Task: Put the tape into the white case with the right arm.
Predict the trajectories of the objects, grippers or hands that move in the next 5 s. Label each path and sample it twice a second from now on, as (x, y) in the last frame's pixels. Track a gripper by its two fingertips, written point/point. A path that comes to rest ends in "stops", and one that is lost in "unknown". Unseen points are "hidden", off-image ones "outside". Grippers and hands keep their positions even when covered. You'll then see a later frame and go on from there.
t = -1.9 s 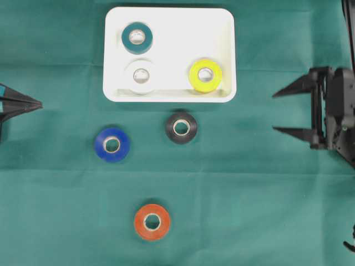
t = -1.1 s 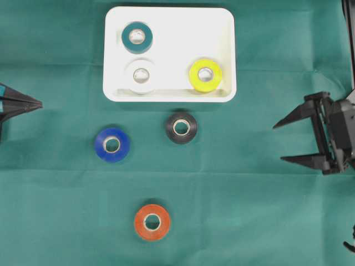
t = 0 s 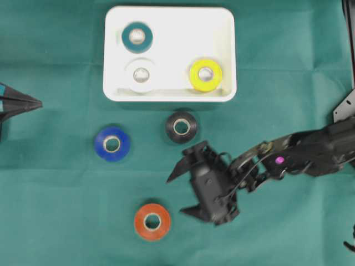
red tape roll: (152, 222) (152, 222) (152, 222) (152, 222) (152, 222) (150, 220) (149, 215) (148, 205) (148, 154) (148, 79) (159, 41)
robot's right gripper: (184, 209)/(175, 181) (155, 225)/(145, 196) (149, 224)/(141, 195) (151, 219)/(146, 193) (147, 220)/(143, 195) (144, 212)/(143, 207) (146, 208)/(145, 204) (148, 198)/(148, 193) (140, 148)/(141, 143) (147, 64)/(149, 60) (163, 23)/(165, 20)

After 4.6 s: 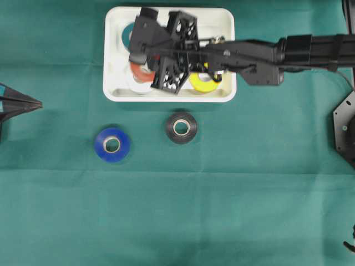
red tape roll: (148, 65) (161, 36) (165, 38) (168, 40) stops
robot's right gripper: (150, 53)/(152, 50) (165, 23)/(167, 19) (177, 20)/(178, 17) (172, 28)/(184, 6) (193, 36)/(206, 13) (225, 53)/(237, 29) (248, 67)/(258, 43) (243, 99)/(247, 74) (245, 132)/(244, 105) (225, 137)/(223, 111) (171, 161)/(166, 134)

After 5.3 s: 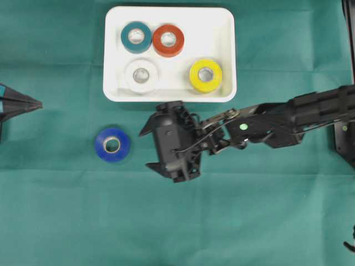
blue tape roll: (112, 145) (112, 145) (112, 145) (112, 145) (112, 143) (110, 138) (106, 134) (107, 112) (117, 79) (135, 67) (154, 66)
robot's right gripper: (147, 162)/(144, 136) (119, 169)/(116, 142) (113, 173)/(110, 146) (116, 169)/(115, 144) (113, 159)/(113, 153) (113, 151)/(113, 148) (106, 146)/(106, 142) (106, 133)/(107, 129) (109, 90)/(111, 86) (143, 79)/(145, 75) (171, 83)/(172, 79)

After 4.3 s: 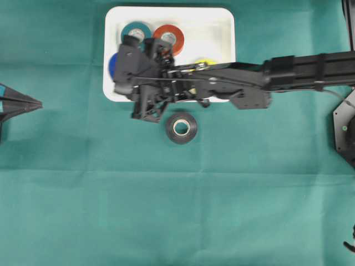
blue tape roll: (127, 68) (146, 67) (165, 66) (173, 68) (174, 72) stops
robot's right gripper: (123, 81)/(125, 78) (166, 81)/(167, 77) (169, 81)/(171, 77) (168, 84)/(174, 67) (175, 92)/(185, 64) (213, 95)/(223, 66) (250, 103)/(258, 74) (283, 109)/(290, 80) (284, 117)/(288, 88) (286, 137)/(285, 107) (276, 142)/(274, 112)

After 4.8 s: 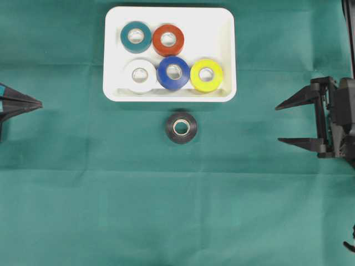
black tape roll: (181, 128) (181, 128) (181, 128) (181, 128) (181, 128) (181, 128) (181, 128) (181, 130) (180, 125) (180, 109) (183, 73)
robot's right gripper: (283, 138)/(282, 108) (253, 151)/(248, 121) (209, 157)/(205, 128) (183, 162)/(179, 133) (186, 155)/(184, 126) (186, 152)/(185, 124) (183, 150)/(182, 131) (182, 144)/(181, 140) (180, 142)/(180, 138) (182, 133)/(183, 129) (180, 80)/(181, 76)

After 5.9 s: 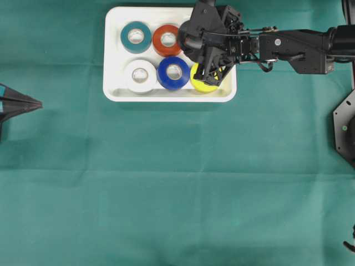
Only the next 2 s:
black tape roll: (195, 37) (199, 38) (203, 39) (206, 40) (206, 40)
robot's right gripper: (190, 47)/(191, 44) (208, 49)/(210, 45) (209, 51)/(215, 39) (214, 60)/(229, 33) (253, 70)/(268, 41)

